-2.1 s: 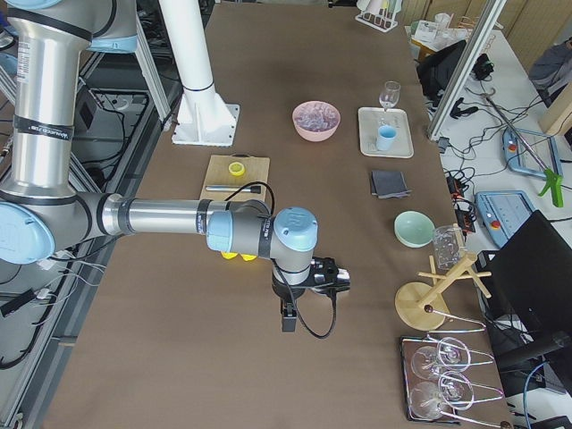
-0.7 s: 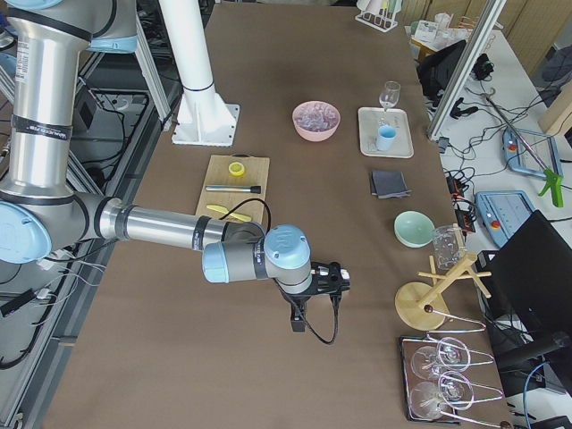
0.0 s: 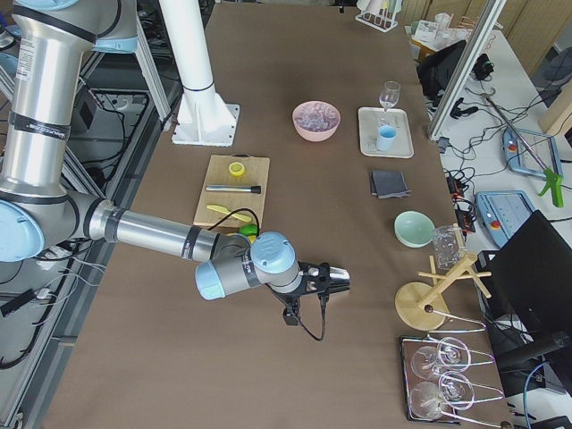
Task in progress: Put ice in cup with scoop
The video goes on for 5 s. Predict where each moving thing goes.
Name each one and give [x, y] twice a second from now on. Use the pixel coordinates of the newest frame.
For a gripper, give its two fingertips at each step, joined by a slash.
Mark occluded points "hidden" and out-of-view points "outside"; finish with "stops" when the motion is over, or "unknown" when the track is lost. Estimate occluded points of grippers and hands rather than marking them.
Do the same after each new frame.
metal scoop: [319, 280] [319, 280] [319, 280] [319, 280] [319, 280] [319, 280] [328, 260] [338, 240] [346, 218] [350, 192] [351, 167]
robot's left gripper: [353, 6]/[342, 14] [346, 30]/[330, 34] [333, 58]/[316, 59] [325, 79]/[307, 78] [318, 92]/[300, 91] [317, 98]/[299, 98] [320, 103]/[302, 103] [323, 107]/[305, 107] [327, 108]/[309, 109] stops
robot's right gripper: [300, 285]/[297, 317] [301, 264]/[296, 292] [297, 259]/[292, 286] [292, 264]/[289, 288] [290, 269]/[287, 291] [288, 275]/[286, 289] [288, 278]/[287, 284] [298, 257]/[298, 263] [316, 217]/[318, 222] [320, 199]/[323, 204] [323, 189]/[326, 194]

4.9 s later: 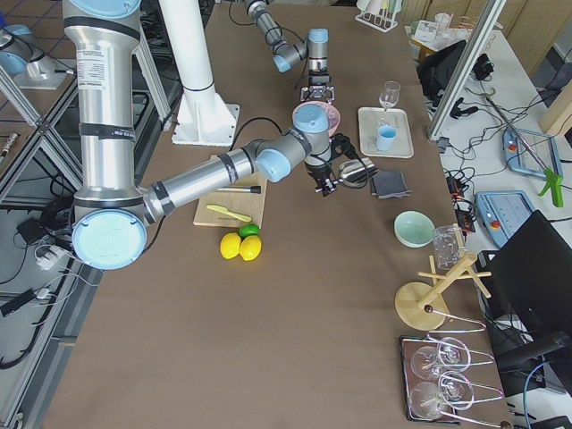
metal scoop: [354, 173] [342, 149] [330, 126] [325, 119] [321, 115] [318, 116] [315, 119] [315, 120] [316, 120] [317, 118] [317, 116]
robot's right gripper: [322, 192]/[325, 196] [327, 168]/[332, 171] [323, 143]/[328, 146] [312, 129]/[317, 131] [310, 121]/[315, 122] [313, 119]/[318, 119] [308, 124]/[313, 124] [308, 126]/[313, 126] [309, 128]/[314, 128] [307, 136]/[312, 136] [306, 138]/[311, 139]

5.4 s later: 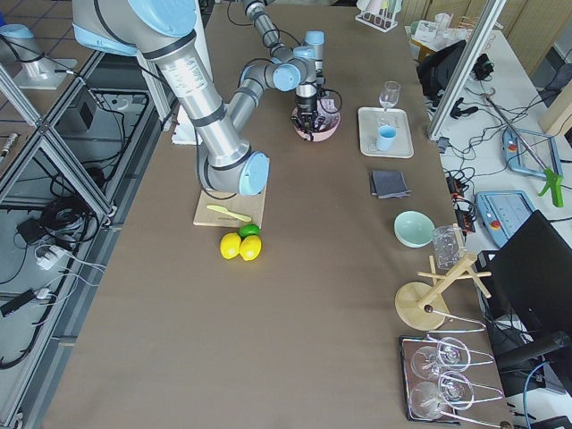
metal scoop: [318, 114] [320, 112] [321, 111] [323, 110] [326, 110] [338, 114] [353, 118] [364, 123] [372, 128] [378, 131] [380, 131]
robot's left gripper: [322, 114]/[303, 114] [322, 114]/[303, 114] [322, 114]/[303, 113] [322, 113]/[303, 113] [322, 113]/[303, 113] [323, 113]/[304, 113] [324, 112]/[305, 112] [326, 111]/[307, 111] [331, 106]/[312, 106] [333, 100]/[314, 100] [333, 79]/[315, 81]
robot's right gripper: [306, 140]/[311, 141] [307, 140]/[311, 141] [308, 135]/[312, 136] [308, 135]/[313, 136] [311, 133]/[315, 135] [312, 135]/[317, 137] [324, 138]/[328, 140] [351, 142]/[355, 145] [357, 140]/[361, 142] [361, 140]/[366, 143] [365, 133]/[369, 135]

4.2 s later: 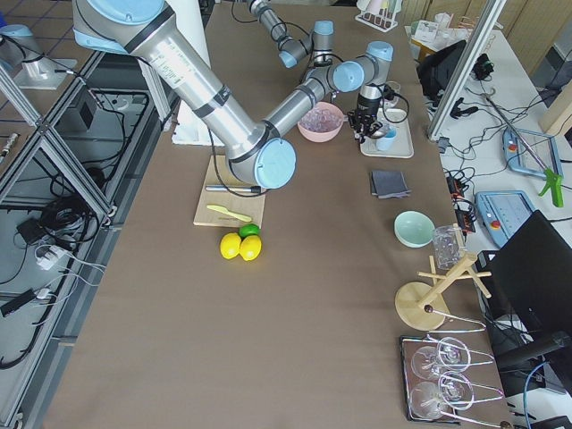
metal scoop: [376, 131] [379, 131] [381, 131] [380, 131] [378, 134] [375, 144] [369, 159] [351, 196] [333, 233] [319, 262] [315, 271]
robot's left gripper: [332, 104]/[313, 104] [332, 92]/[314, 92] [336, 66]/[319, 69] [342, 37]/[328, 43] [341, 28]/[331, 34] outside/[338, 7] outside stops
robot's right gripper: [357, 140]/[362, 143] [364, 138]/[369, 141] [364, 133]/[369, 135] [363, 134]/[368, 136] [363, 135]/[368, 137] [360, 141]/[365, 143] [348, 167]/[352, 170] [324, 198]/[326, 203] [299, 237]/[299, 243] [287, 260]/[286, 265] [289, 268]/[288, 277]

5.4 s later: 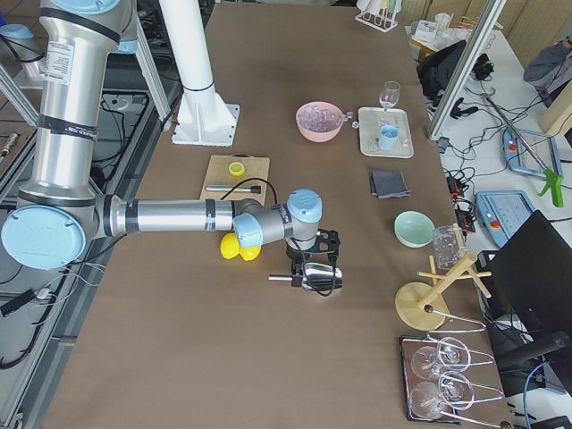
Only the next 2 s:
robot's right gripper: [295, 258]/[294, 284] [303, 259]/[300, 286] [302, 267]/[300, 296] [299, 276]/[296, 307] [298, 277]/[295, 308]

